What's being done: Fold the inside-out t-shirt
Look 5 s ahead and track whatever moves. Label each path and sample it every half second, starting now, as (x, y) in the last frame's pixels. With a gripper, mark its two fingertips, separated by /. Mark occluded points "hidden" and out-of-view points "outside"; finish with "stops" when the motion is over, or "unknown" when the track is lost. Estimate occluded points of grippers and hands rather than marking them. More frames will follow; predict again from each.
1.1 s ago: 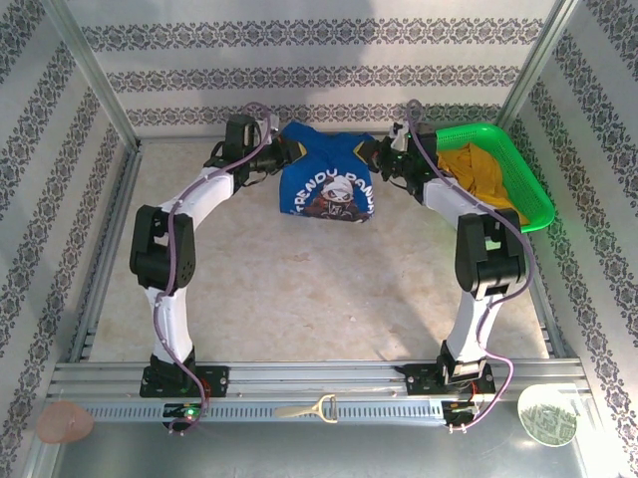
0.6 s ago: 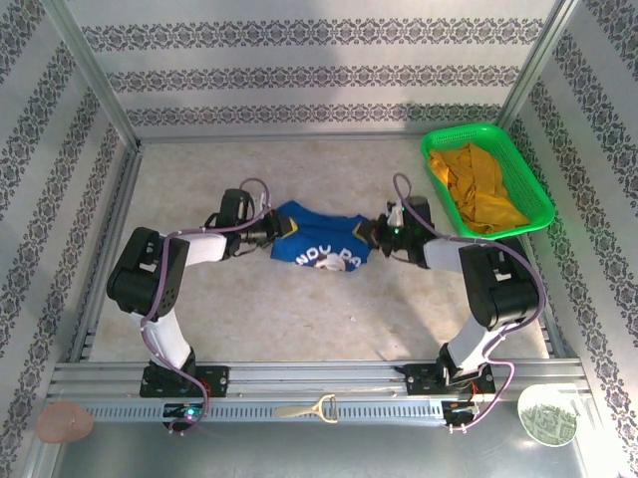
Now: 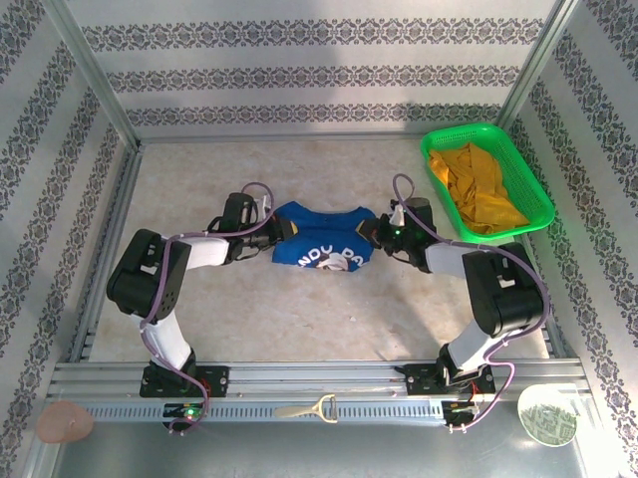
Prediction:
blue printed t-shirt: (324, 237) (322, 234) (322, 232) (323, 230) (323, 229) (322, 229) (322, 229) (322, 229) (309, 222) (293, 213) (227, 184)
robot's left gripper: (294, 231)/(295, 230) (287, 231)/(295, 228) (279, 196)/(294, 188) (304, 210)/(318, 202) (297, 202)/(310, 193) (293, 229)/(306, 218) (277, 212)/(297, 200) (270, 235)/(294, 226) (294, 234)/(303, 230) (264, 211)/(265, 211) (197, 185)/(203, 184)
robot's right gripper: (358, 229)/(359, 229) (354, 225)/(362, 234) (359, 207)/(361, 209) (342, 216)/(342, 216) (353, 194)/(356, 198) (347, 234)/(349, 237) (353, 208)/(355, 212) (350, 223)/(352, 226) (349, 225)/(351, 228) (361, 194)/(368, 204) (398, 201)/(412, 216)

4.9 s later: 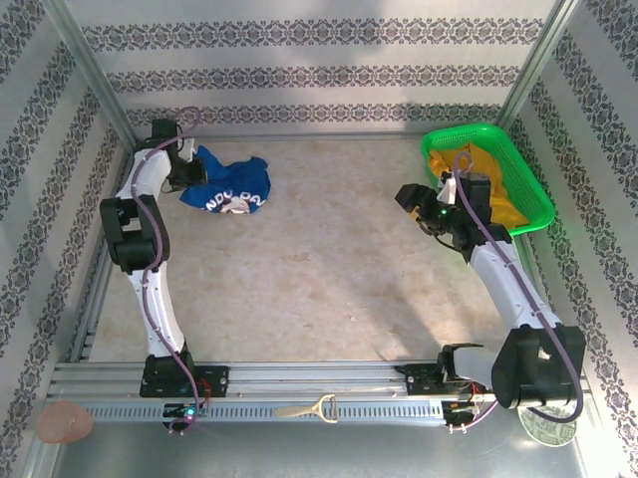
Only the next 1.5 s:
robot's left gripper: (201, 182)/(203, 182) (167, 171)/(199, 165) (187, 224)/(221, 223) (192, 231)/(225, 231)
robot's right gripper: (396, 196)/(408, 210) (414, 210)/(442, 227) (435, 221)/(471, 231) (418, 211)/(453, 212)

